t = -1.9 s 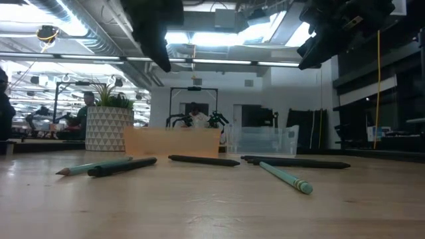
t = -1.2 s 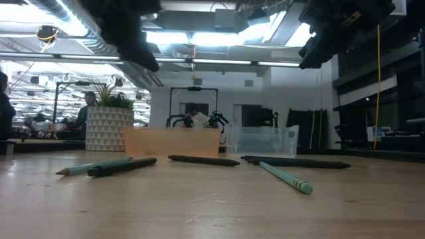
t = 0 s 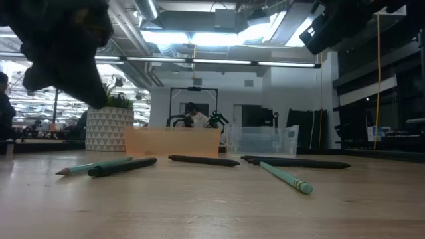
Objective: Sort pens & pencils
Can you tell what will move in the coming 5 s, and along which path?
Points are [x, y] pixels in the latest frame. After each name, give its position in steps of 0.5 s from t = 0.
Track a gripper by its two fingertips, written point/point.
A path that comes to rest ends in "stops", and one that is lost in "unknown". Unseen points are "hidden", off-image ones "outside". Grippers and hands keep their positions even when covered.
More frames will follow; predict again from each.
green pencil: [96, 167] [96, 167] [96, 167] [105, 166] [113, 165] [112, 165] [112, 165] [105, 165] [98, 165] [94, 164] [95, 163]
robot's left gripper: [102, 108]/[105, 105] [111, 117]/[113, 114] [116, 117]/[119, 114] [101, 164]/[105, 163] [109, 146]/[112, 144] [128, 142]/[132, 140] [129, 145]/[133, 143] [129, 153]/[133, 151] [124, 171]/[129, 170] [119, 173]/[122, 172] [119, 172]/[121, 172]
robot's right gripper: [313, 45]/[310, 47] [314, 44]/[311, 46] [314, 44]/[311, 46] [314, 44]/[311, 46] [314, 44]/[311, 46] [314, 44]/[311, 46] [315, 45]/[312, 47] [318, 54]/[315, 56] stops

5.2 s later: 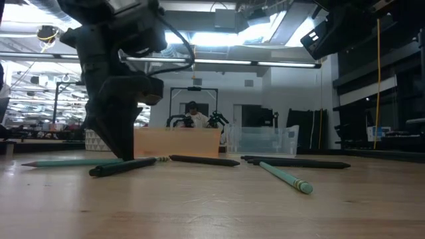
green pencil: [96, 162] [99, 161] [99, 161] [112, 141] [126, 121] [139, 100] [148, 76] [159, 68] [171, 72] [175, 69] [172, 82]
robot's left gripper: [118, 173]/[120, 173] [118, 173]/[119, 173] [120, 173]/[120, 173] [123, 162]/[124, 162] [132, 142]/[132, 142] [161, 99]/[161, 99] [167, 75]/[168, 75] [177, 58]/[177, 58] [184, 60]/[184, 60] [181, 64]/[181, 64] [177, 69]/[177, 69]
robot's right gripper: [318, 54]/[314, 56] [317, 53]/[314, 55] [317, 53]/[314, 55] [317, 53]/[314, 55] [317, 53]/[314, 55] [318, 54]/[314, 56] [320, 57]/[317, 58] [320, 57]/[317, 58] [321, 57]/[318, 59] [317, 54]/[314, 55] [308, 58]/[305, 59]

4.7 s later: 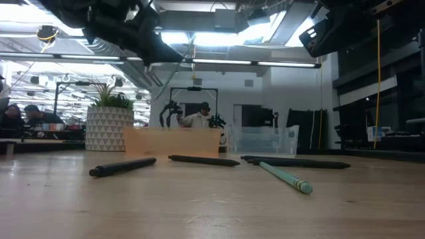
green pencil: [176, 68] [170, 89] hidden hidden hidden hidden hidden hidden hidden hidden hidden
robot's left gripper: [181, 60]/[182, 59] [176, 80]/[176, 80] [178, 102]/[178, 102] [174, 128]/[174, 128] [169, 137]/[169, 137] [169, 137]/[170, 137] [174, 122]/[175, 121] [199, 77]/[199, 75] [186, 50]/[185, 47] [169, 48]/[166, 45] [158, 63]/[155, 61]
robot's right gripper: [317, 54]/[313, 55] [305, 54]/[302, 55] [298, 57]/[296, 58] [298, 58]/[296, 59] [298, 58]/[296, 59] [298, 58]/[296, 59] [298, 58]/[296, 59] [299, 59]/[297, 60] [297, 57]/[295, 58] [292, 52]/[291, 54] [281, 63]/[281, 66]

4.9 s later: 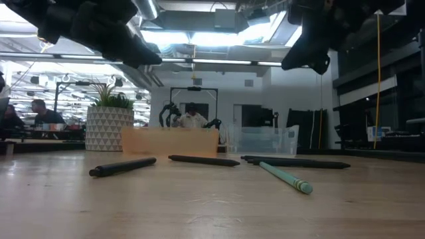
robot's left gripper: [160, 62]/[157, 60] [146, 59]/[143, 57] [141, 64]/[138, 63] [141, 64]/[138, 63] [142, 61]/[139, 60] stops
robot's right gripper: [283, 65]/[283, 68] [286, 78]/[286, 82] [257, 105]/[259, 108] [253, 128]/[257, 130] [259, 134]/[262, 135] [257, 135]/[266, 138] [263, 161]/[276, 163] [265, 174]/[280, 177] [269, 179]/[283, 182] [266, 193]/[279, 193] [271, 192]/[279, 193]

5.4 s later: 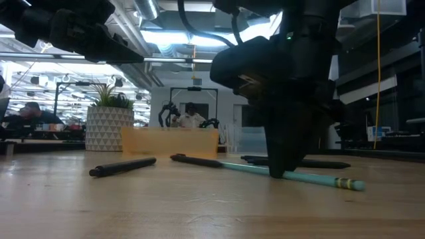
green pencil: [288, 175] [286, 175] [267, 169] [248, 163] [250, 163] [250, 163] [250, 163] [250, 163] [249, 163] stops
black pen: [197, 161] [188, 161] [185, 162] stops
robot's right gripper: [281, 196]/[286, 195] [274, 190]/[278, 189] [245, 166]/[249, 165] [228, 143]/[231, 143] [234, 149]/[239, 148] [235, 150]/[240, 149] [232, 149]/[237, 148] [236, 164]/[241, 162] [244, 172]/[249, 171] [244, 173]/[248, 172] [245, 173]/[246, 172]

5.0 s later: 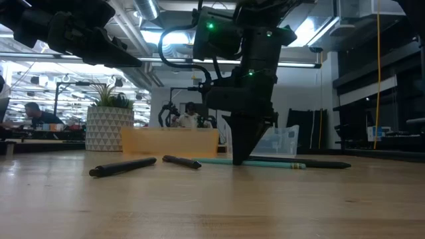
green pencil: [246, 163] [241, 158] [235, 153] [227, 127] [219, 87] [219, 68] [225, 62] [228, 59] [212, 92] [182, 149] [155, 161]
robot's right gripper: [245, 173]/[246, 172] [240, 172]/[241, 171] [233, 163]/[235, 162] [219, 137]/[220, 137] [205, 84]/[206, 85] [213, 67]/[214, 68] [224, 64]/[225, 64] [224, 58]/[225, 58] [229, 48]/[230, 48] [223, 41]/[223, 41] [222, 82]/[223, 82]

